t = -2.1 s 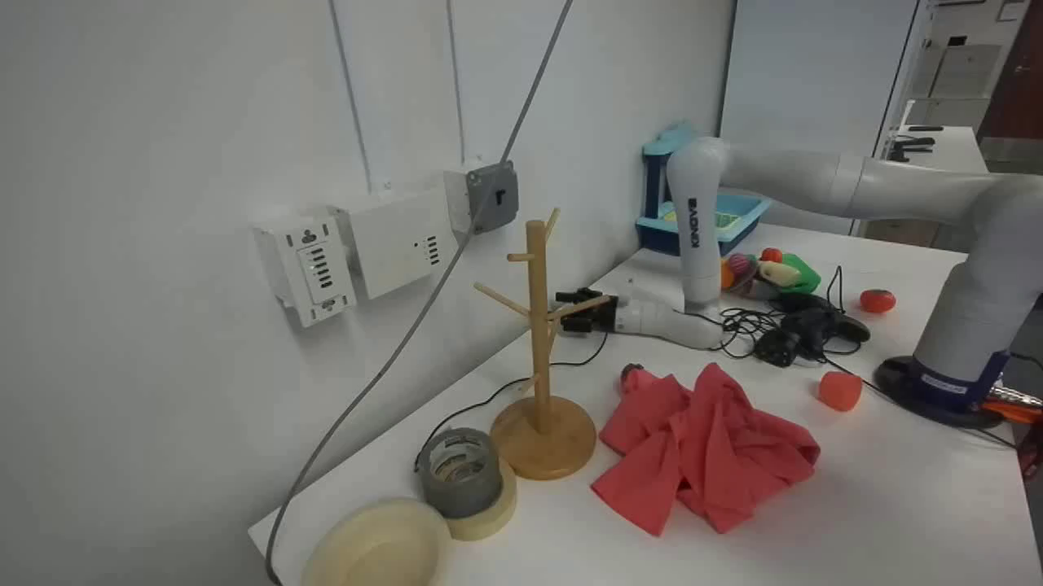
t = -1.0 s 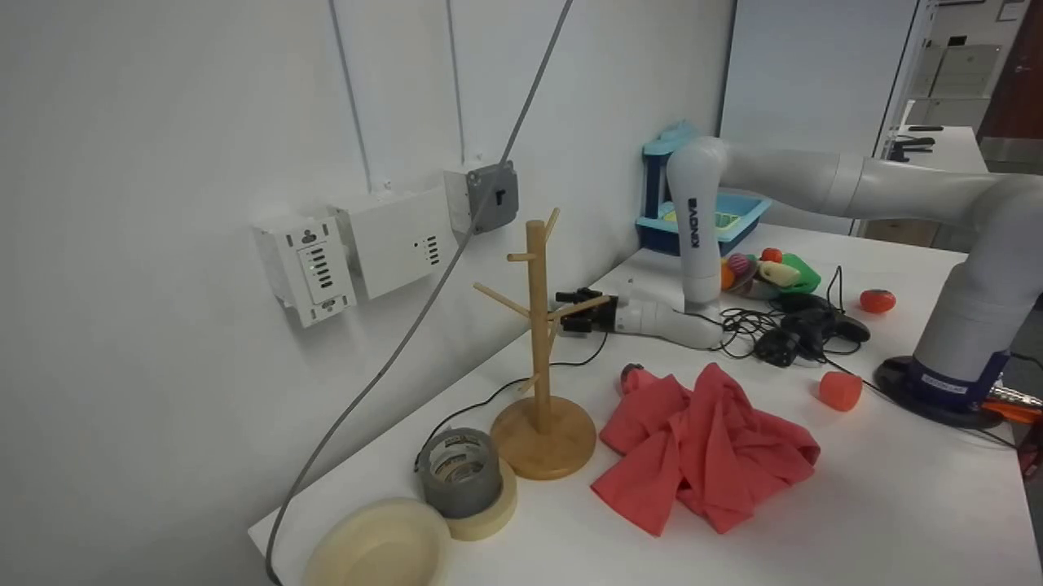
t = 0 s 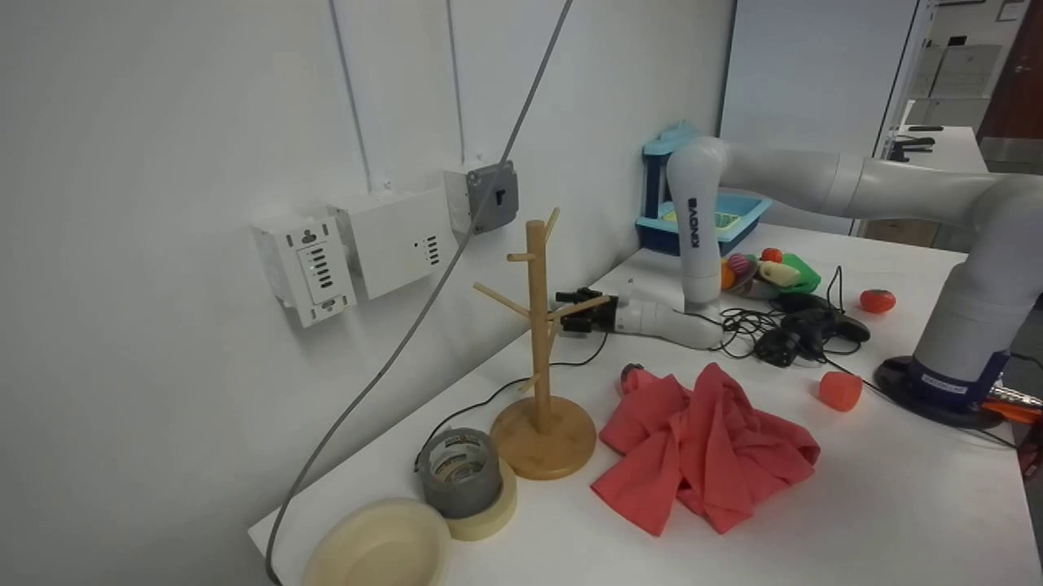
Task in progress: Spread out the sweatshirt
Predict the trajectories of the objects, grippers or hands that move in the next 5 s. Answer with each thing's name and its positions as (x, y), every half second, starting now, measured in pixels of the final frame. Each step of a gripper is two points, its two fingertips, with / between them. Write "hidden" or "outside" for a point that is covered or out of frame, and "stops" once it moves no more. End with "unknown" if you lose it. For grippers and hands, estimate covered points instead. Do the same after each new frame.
gripper: outside (970, 336)/(890, 355) (870, 315)/(790, 327) (863, 314)/(783, 325) (857, 324)/(778, 336) (814, 367)/(735, 377) (791, 403)/(714, 406) (782, 414)/(706, 417) (783, 447)/(709, 453) (744, 440)/(676, 445) (728, 456)/(671, 461)

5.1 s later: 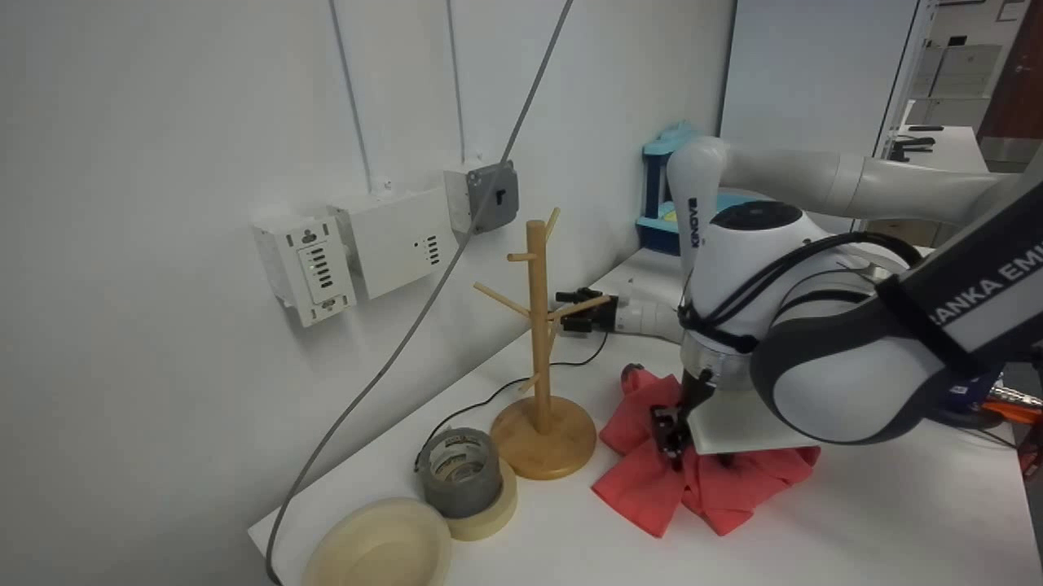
red sweatshirt: (704, 449) (706, 450) (711, 453) (727, 462) (752, 470) (777, 478) (796, 483) stops
gripper: (723, 459)/(676, 463) (704, 463)/(695, 464) (717, 450)/(711, 450) (812, 473)/(806, 474) (957, 546)/(950, 549) outside outside/(987, 574) (912, 469)/(839, 499) (798, 445)/(725, 456) (744, 455)/(674, 457) (708, 446)/(643, 447)

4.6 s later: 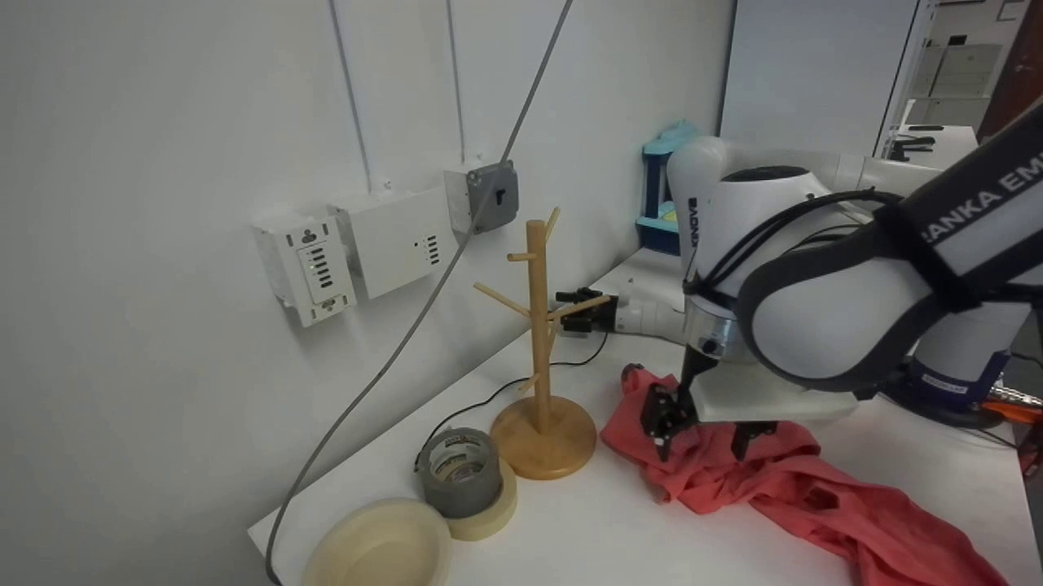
gripper: (735, 454)/(667, 456) (704, 442)/(641, 443) (693, 444)/(647, 444) (674, 444)/(664, 445) (687, 431)/(684, 431) (752, 376)/(749, 377) (746, 338)/(743, 339) (699, 321)/(684, 324) (717, 337)/(666, 340) (780, 403)/(714, 415) (774, 401)/(717, 420)

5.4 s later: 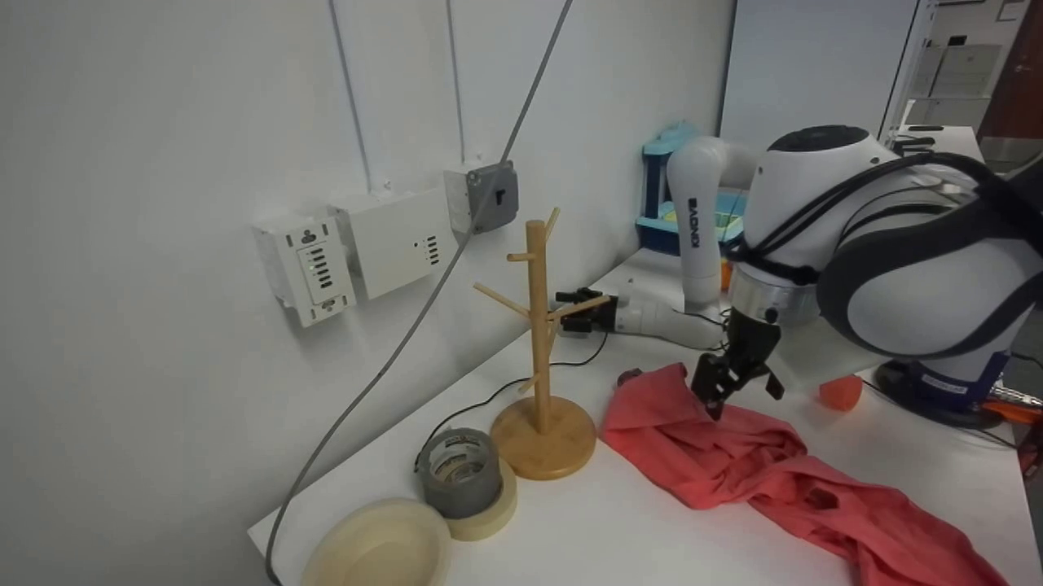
gripper: (771, 394)/(715, 414) (758, 399)/(714, 428) (737, 397)/(704, 431) (730, 404)/(701, 439) (725, 424)/(708, 445) (713, 432)/(711, 434) (724, 417)/(722, 420) (751, 397)/(750, 400) (750, 381)/(750, 381) (752, 373)/(749, 384) (762, 380)/(749, 416)

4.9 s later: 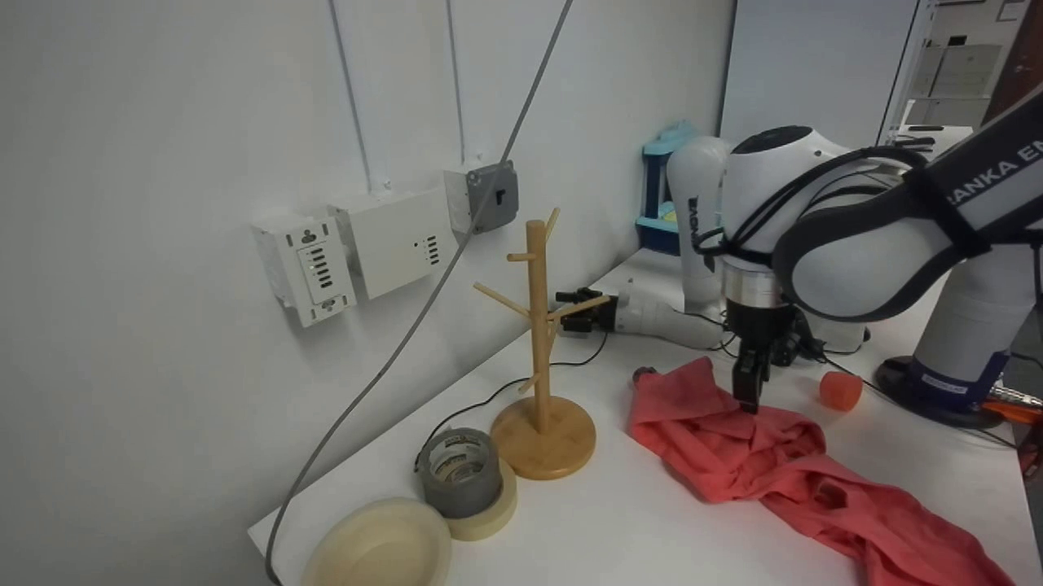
red sweatshirt: (803, 477) (803, 477) (803, 477) (803, 476) (799, 469) (788, 464) stops
gripper: (761, 379)/(750, 409) (756, 386)/(742, 422) (744, 406)/(739, 417) (738, 409)/(737, 410) (717, 340)/(716, 342) (699, 297)/(698, 299) (703, 276)/(686, 303) (728, 306)/(697, 352) (786, 326)/(748, 368) (841, 375)/(795, 410) (867, 422)/(829, 463)

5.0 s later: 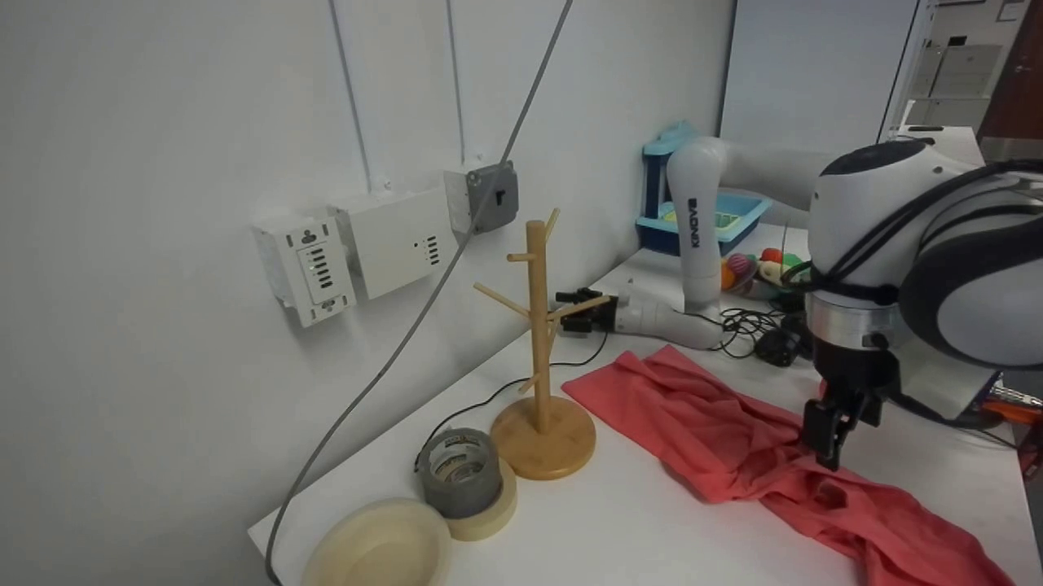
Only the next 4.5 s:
red sweatshirt: (782, 466) (782, 466) (782, 466) (782, 466) (781, 465) (769, 464) (761, 470) (753, 477) stops
gripper: (867, 422)/(829, 463) (866, 434)/(849, 481) (843, 448)/(836, 489) (831, 476)/(828, 497) (823, 475)/(823, 477) (796, 436)/(796, 438) (793, 452)/(793, 454) (810, 478)/(817, 507) (816, 459)/(828, 526) (819, 475)/(807, 535)

